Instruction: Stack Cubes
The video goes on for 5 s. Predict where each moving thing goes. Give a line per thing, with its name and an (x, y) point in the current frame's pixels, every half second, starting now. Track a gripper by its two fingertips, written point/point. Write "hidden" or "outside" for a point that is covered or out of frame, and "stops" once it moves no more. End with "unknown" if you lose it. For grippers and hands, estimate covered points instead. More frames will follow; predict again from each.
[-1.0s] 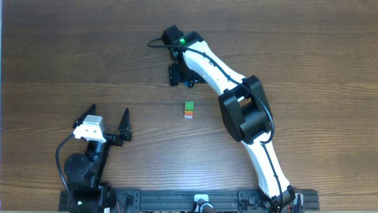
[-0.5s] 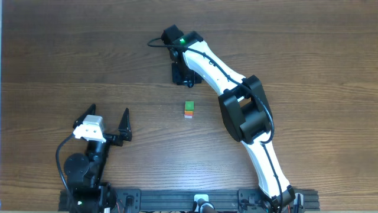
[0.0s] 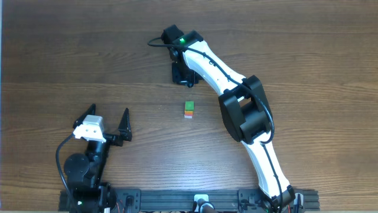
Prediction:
robot's right gripper: (187, 82)/(191, 81) (188, 78)/(192, 78) (188, 87)/(192, 86) (188, 99)/(192, 99) (187, 104)/(191, 104) (188, 106)/(192, 106) (187, 105)/(191, 105) (183, 106)/(195, 105) (175, 100)/(198, 99) (219, 51)/(247, 54) (270, 44)/(301, 46)

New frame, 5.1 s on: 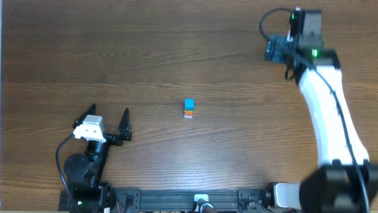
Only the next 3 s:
robot's right gripper: (272, 45)/(305, 48) (270, 83)/(303, 86) (273, 96)/(308, 98) (269, 102)/(304, 102) (264, 107)/(297, 107) stops

